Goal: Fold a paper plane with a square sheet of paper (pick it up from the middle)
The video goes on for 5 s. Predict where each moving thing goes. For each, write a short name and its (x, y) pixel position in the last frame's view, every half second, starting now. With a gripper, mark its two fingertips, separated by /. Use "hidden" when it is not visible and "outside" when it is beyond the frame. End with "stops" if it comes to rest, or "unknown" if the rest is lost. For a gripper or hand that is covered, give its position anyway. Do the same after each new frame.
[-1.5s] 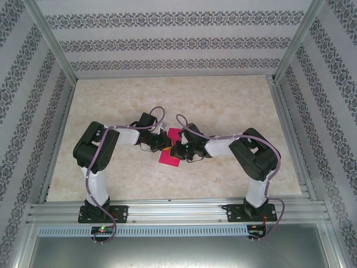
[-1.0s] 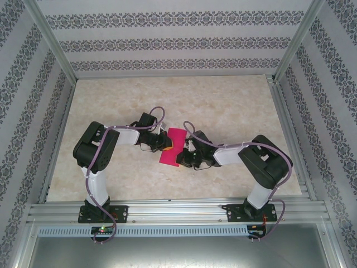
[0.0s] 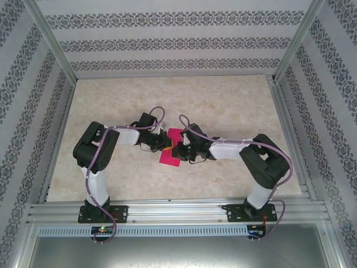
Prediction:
red sheet of paper: (173, 147) (173, 147) (173, 147) (173, 146) (173, 146) (172, 146) (172, 147) (172, 147) (172, 147) (172, 146) (181, 142)
robot's left gripper: (172, 147)/(173, 147) (171, 145)/(173, 144) (170, 147)/(170, 147) (164, 143)/(165, 143) (165, 138)/(166, 138) (168, 144)/(169, 143) (168, 145)/(169, 144) (168, 146)/(169, 145) (168, 145)/(169, 145) (167, 144)/(169, 144) (158, 131)/(162, 130)
robot's right gripper: (172, 156)/(173, 156) (174, 160)/(174, 160) (174, 160)/(174, 160) (174, 160)/(174, 160) (175, 161)/(175, 161) (179, 151)/(184, 152) (178, 154)/(184, 156) (177, 153)/(182, 156) (175, 151)/(180, 154) (175, 152)/(176, 152) (181, 145)/(181, 145)

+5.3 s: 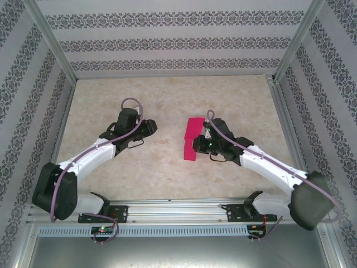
red sheet of paper: (193, 138) (210, 133) (206, 139) (189, 143) (176, 146) (174, 147) (174, 148) (173, 148) (173, 148) (173, 149) (176, 148)
robot's left gripper: (151, 127)/(156, 126) (144, 132)/(151, 129) (134, 131)/(144, 126) (119, 133)/(129, 126) (117, 135)/(129, 129) (140, 141)/(150, 136) (157, 137)/(162, 135) (165, 137)/(168, 135) (166, 136)/(169, 134) (166, 136)/(170, 134) (161, 135)/(169, 133)
robot's right gripper: (194, 145)/(194, 145) (211, 141)/(211, 141) (213, 140)/(213, 140) (189, 144)/(190, 143) (168, 146)/(176, 146) (168, 148)/(171, 149) (167, 149)/(170, 151) (176, 139)/(181, 142) (175, 144)/(181, 147) (175, 142)/(178, 144) (181, 144)/(181, 144)

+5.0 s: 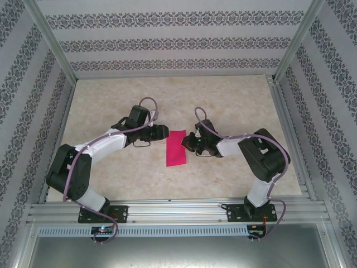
robot's left gripper: (161, 135)/(169, 134) (169, 152)/(179, 158) (175, 160)/(184, 173) (178, 161)/(182, 167) (181, 162)/(181, 162) (178, 158)/(184, 168) (179, 160)/(181, 163) (181, 159)/(181, 160) (178, 155)/(179, 155) (178, 157)/(178, 157) (177, 158)/(177, 158)
robot's right gripper: (181, 144)/(182, 144) (181, 139)/(184, 142) (181, 141)/(183, 143) (182, 140)/(184, 142) (184, 142)/(186, 143) (183, 141)/(183, 142) (182, 140)/(183, 141) (185, 141)/(188, 144) (193, 133)/(195, 135) (184, 136)/(185, 136) (182, 138)/(183, 138)

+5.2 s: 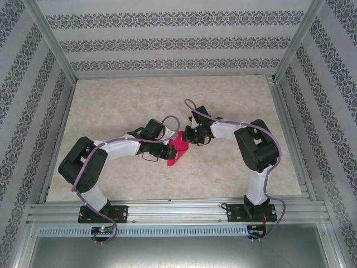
robot's right gripper: (183, 140)/(185, 140) (184, 140)/(185, 140) (183, 140)/(185, 140) (183, 140)/(185, 140) (183, 140)/(185, 140) (183, 140)/(185, 140) (183, 140)/(185, 140) (183, 140)/(185, 140) (187, 136)/(190, 137) (180, 150)/(180, 150) (173, 158)/(174, 158)

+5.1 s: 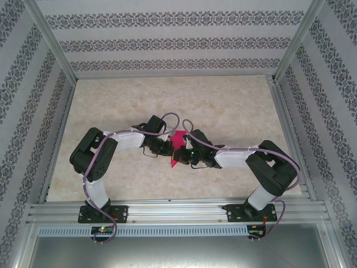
robot's right gripper: (173, 158)/(173, 158) (171, 161)/(172, 161) (172, 163)/(173, 163) (173, 164)/(174, 164) (188, 140)/(188, 140) (184, 140)/(185, 140) (185, 140)/(185, 140) (185, 140)/(185, 140) (184, 140)/(185, 140) (187, 137)/(189, 138) (177, 158)/(177, 158)

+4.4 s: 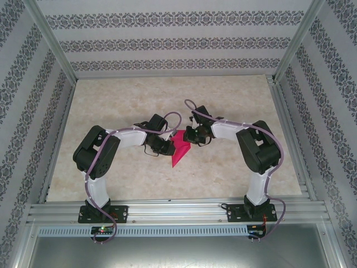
robot's right gripper: (185, 140)/(187, 140) (182, 149)/(182, 149) (173, 165)/(173, 165) (172, 165)/(172, 165) (177, 158)/(178, 158) (175, 160)/(175, 161) (181, 152)/(181, 152) (181, 155)/(182, 155) (185, 148)/(186, 148) (188, 147)/(189, 147) (190, 147)/(190, 147)

